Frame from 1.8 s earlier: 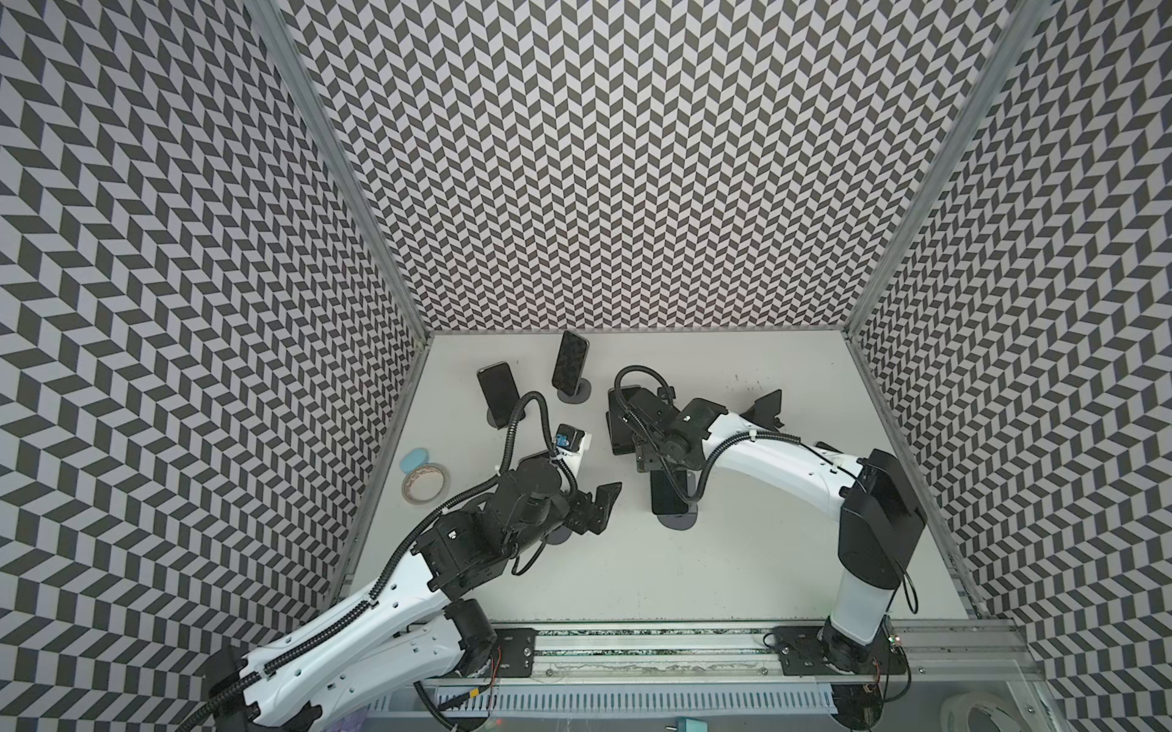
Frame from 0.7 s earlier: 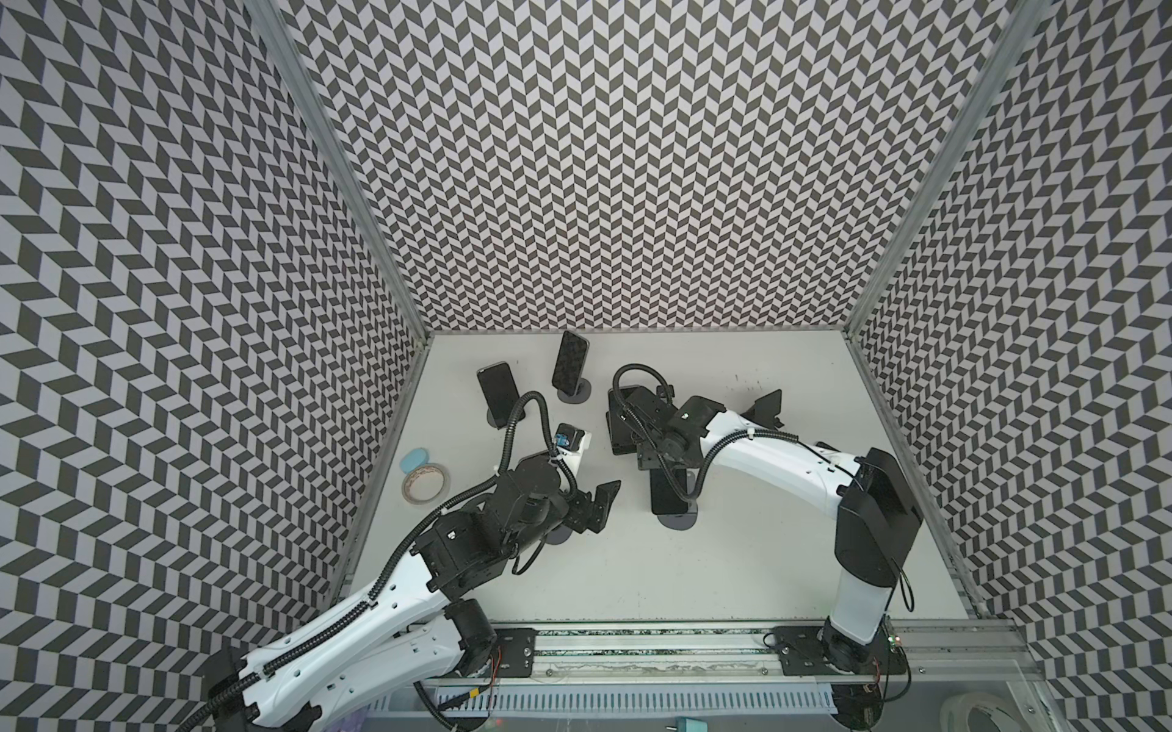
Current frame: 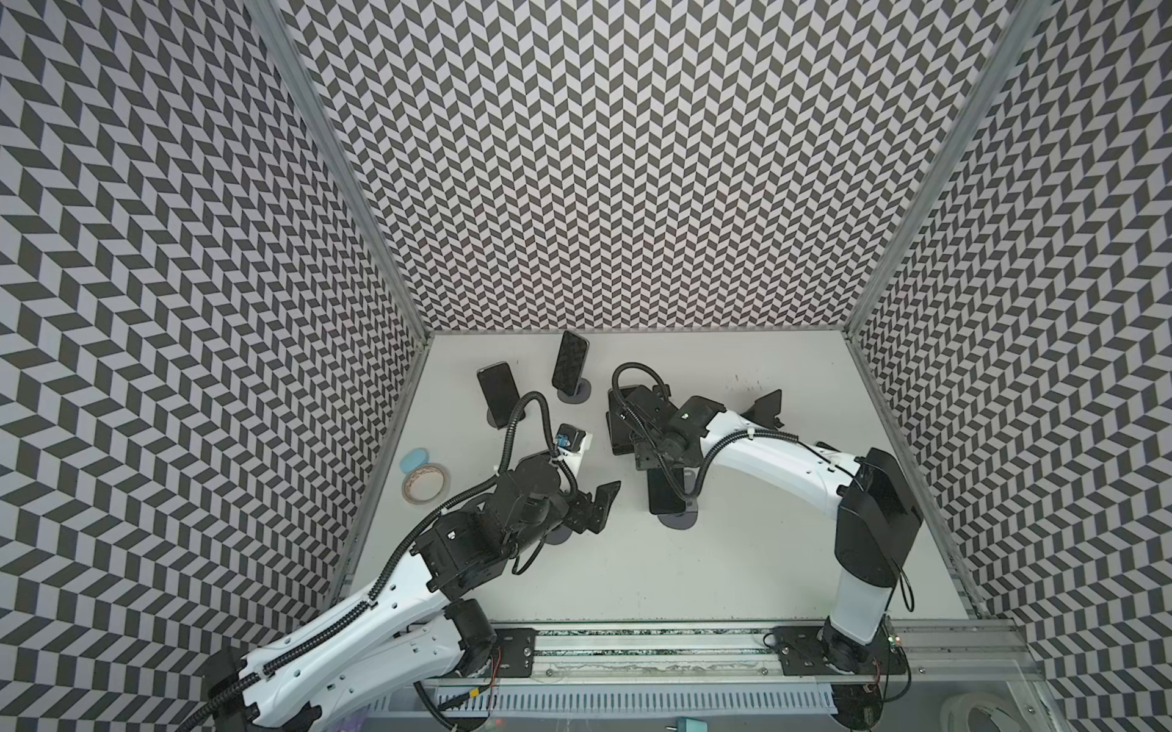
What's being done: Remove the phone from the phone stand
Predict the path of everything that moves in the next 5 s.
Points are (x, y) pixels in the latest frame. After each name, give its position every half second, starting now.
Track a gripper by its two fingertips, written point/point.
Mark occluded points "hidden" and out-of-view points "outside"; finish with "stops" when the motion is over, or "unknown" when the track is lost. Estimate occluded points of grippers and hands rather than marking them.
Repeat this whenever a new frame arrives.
black smartphone: (667, 479) (665, 479) (664, 479) (672, 485) (688, 494) (703, 503) (727, 522) (745, 544) stops
left gripper: (619, 481)/(604, 523) (619, 481)/(604, 522) (620, 478)/(606, 519) (626, 475)/(612, 516) (634, 472)/(622, 513) (643, 470)/(632, 511) (667, 489)/(656, 531) (697, 506)/(682, 546) (717, 517)/(701, 557) (724, 523)/(709, 562) (729, 529)/(712, 565)
right gripper: (645, 465)/(689, 465) (643, 463)/(687, 463) (642, 462)/(686, 462) (650, 466)/(695, 466) (666, 475)/(711, 475) (681, 483)/(727, 483) (705, 501)/(751, 501) (723, 522)/(770, 525) stops

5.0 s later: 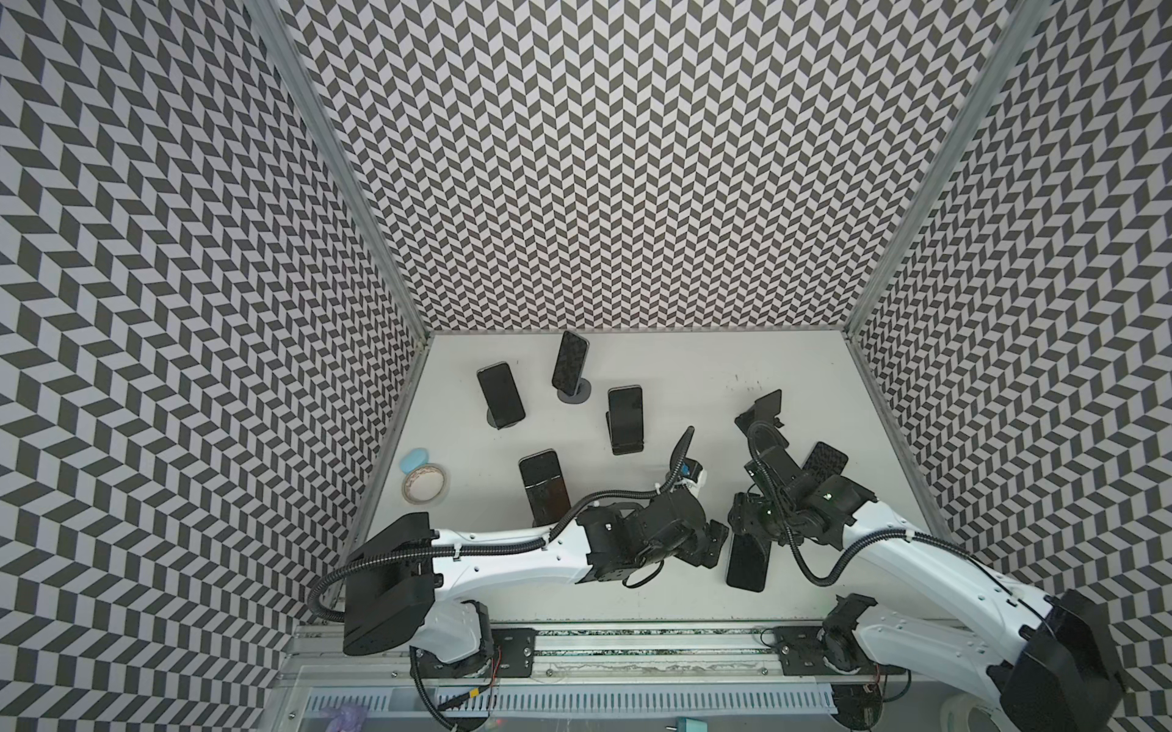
left gripper: (729, 529)/(712, 565) (729, 531)/(712, 567) (726, 528)/(711, 566) (721, 527)/(706, 565) (714, 526)/(699, 564) (709, 529)/(692, 565) (700, 523)/(685, 559) (695, 517)/(681, 553) stops

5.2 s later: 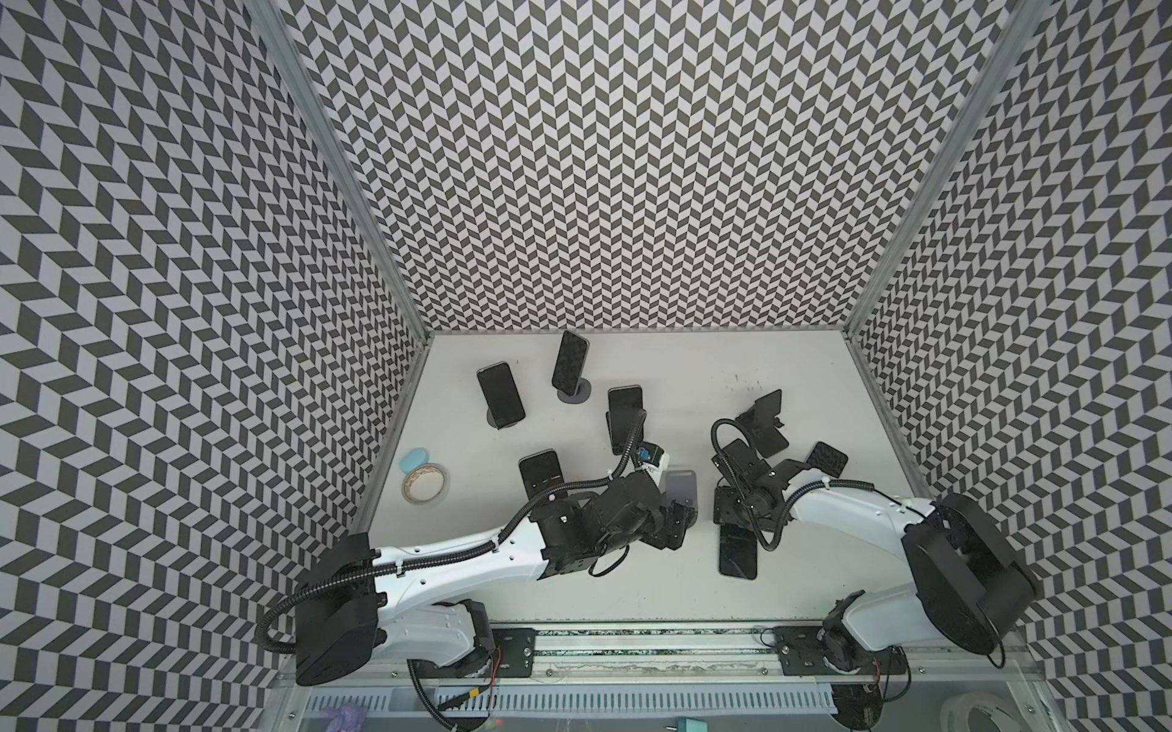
left gripper: (694, 511)/(679, 547) (692, 511)/(679, 547) (690, 509)/(678, 545) (681, 503)/(669, 542) (667, 500)/(657, 540) (653, 504)/(643, 545) (637, 514)/(626, 556) (637, 512)/(626, 556) (634, 509)/(624, 551) (636, 506)/(627, 547) (648, 496)/(639, 536)
right gripper: (716, 518)/(762, 522) (714, 518)/(762, 522) (712, 516)/(764, 520) (715, 507)/(766, 512) (706, 496)/(754, 501) (678, 499)/(723, 502) (659, 501)/(705, 503) (657, 500)/(700, 501) (657, 494)/(696, 496) (664, 489)/(697, 491) (675, 475)/(707, 477)

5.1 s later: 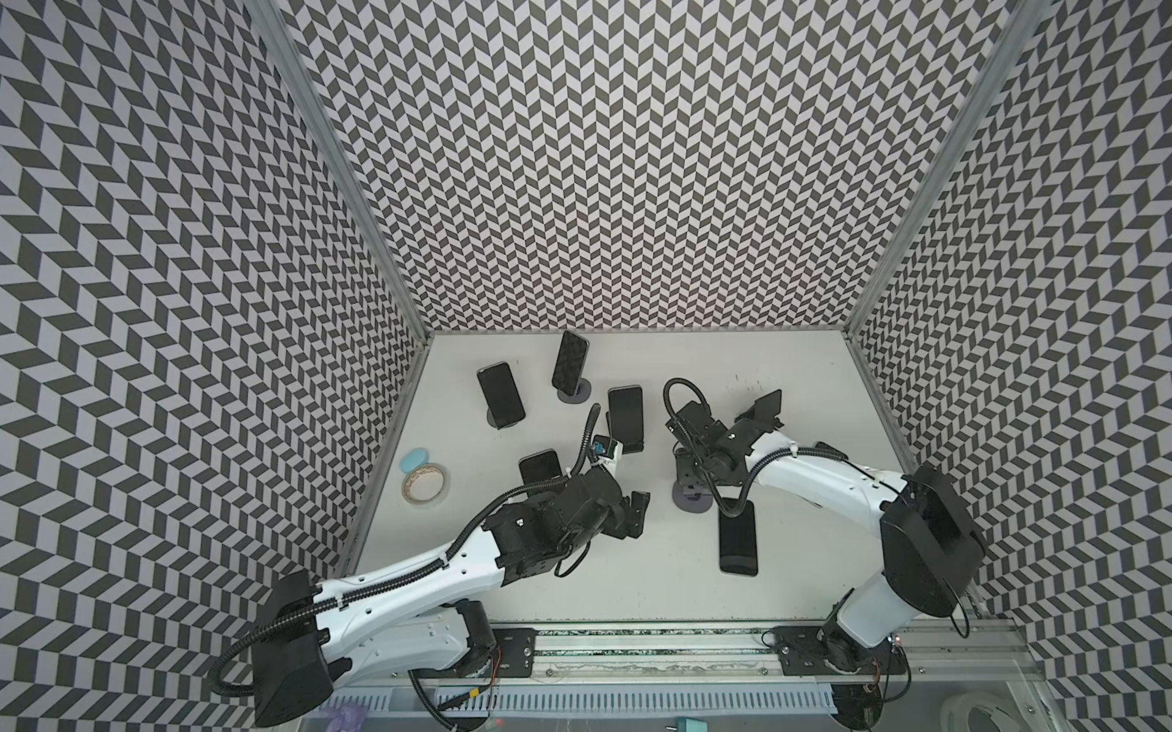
gray round-base phone stand: (692, 483) (697, 434) (692, 406) (688, 396) stops
left gripper: (650, 494)/(641, 534) (665, 438)/(657, 477) (667, 410)/(660, 447) (663, 404)/(656, 441) (656, 398)/(648, 434) (645, 400)/(637, 437) (624, 417)/(619, 456) (610, 430)/(608, 468) (613, 430)/(612, 468) (602, 406)/(597, 442) (594, 403)/(587, 439)
right gripper: (678, 472)/(709, 474) (684, 423)/(715, 425) (678, 395)/(709, 397) (672, 385)/(705, 387) (670, 381)/(706, 383) (672, 380)/(710, 381) (681, 386)/(718, 388) (650, 419)/(659, 450) (646, 415)/(650, 448) (623, 413)/(634, 442) (609, 412)/(635, 432)

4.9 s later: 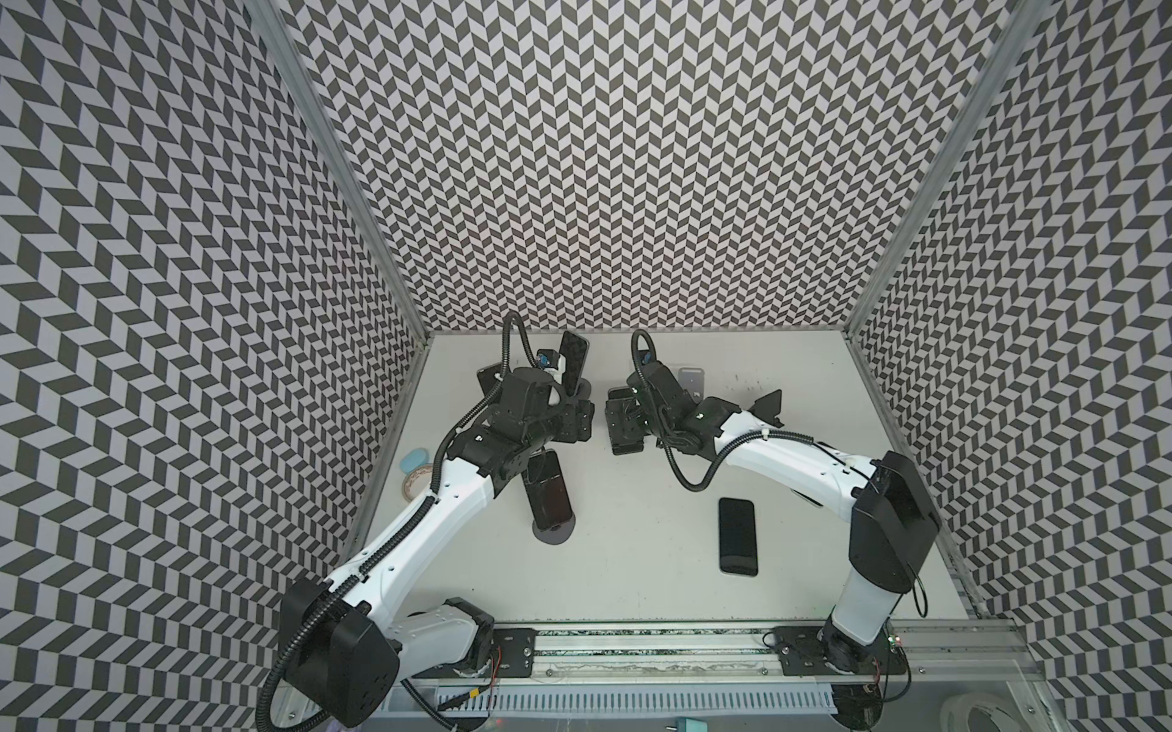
right gripper: (610, 410)/(634, 434) (604, 419)/(643, 425) (601, 417)/(645, 417) (601, 419)/(645, 419) (601, 419)/(645, 417) (603, 419)/(645, 417) (604, 417)/(645, 415) stops

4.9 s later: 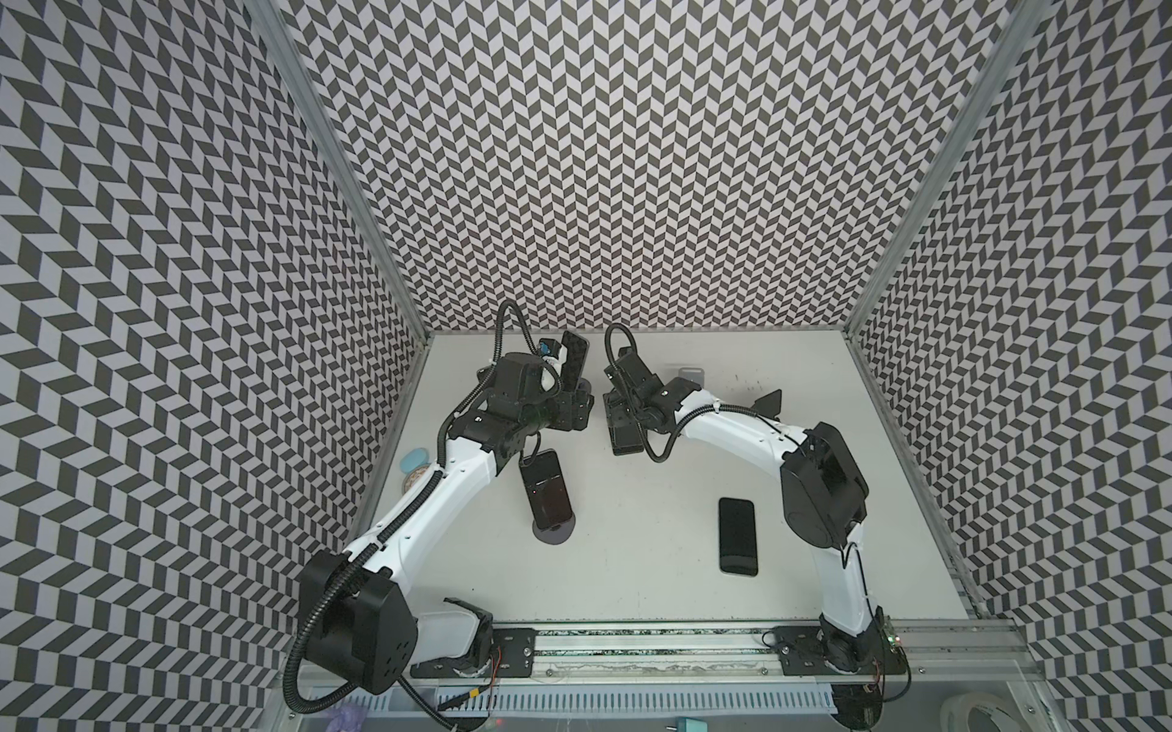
black smartphone: (624, 414) (624, 412) (628, 408) (635, 409) (643, 418) (650, 426) (662, 435) (672, 445) (678, 458) (677, 470) (671, 469)
left gripper: (593, 395)/(586, 430) (593, 395)/(586, 430) (593, 393)/(584, 428) (593, 396)/(584, 431) (599, 400)/(590, 434) (608, 406)/(600, 439) (619, 411)/(613, 445) (628, 418)/(623, 452) (633, 423)/(629, 458) (634, 429)/(627, 465) (632, 433)/(625, 470)
right gripper: (606, 410)/(643, 408) (606, 408)/(643, 406) (608, 404)/(646, 403) (615, 406)/(653, 404) (622, 414)/(661, 412) (628, 422)/(668, 421) (641, 433)/(681, 431) (652, 443)/(692, 441) (658, 453)/(698, 453) (656, 462)/(698, 463) (651, 460)/(693, 462)

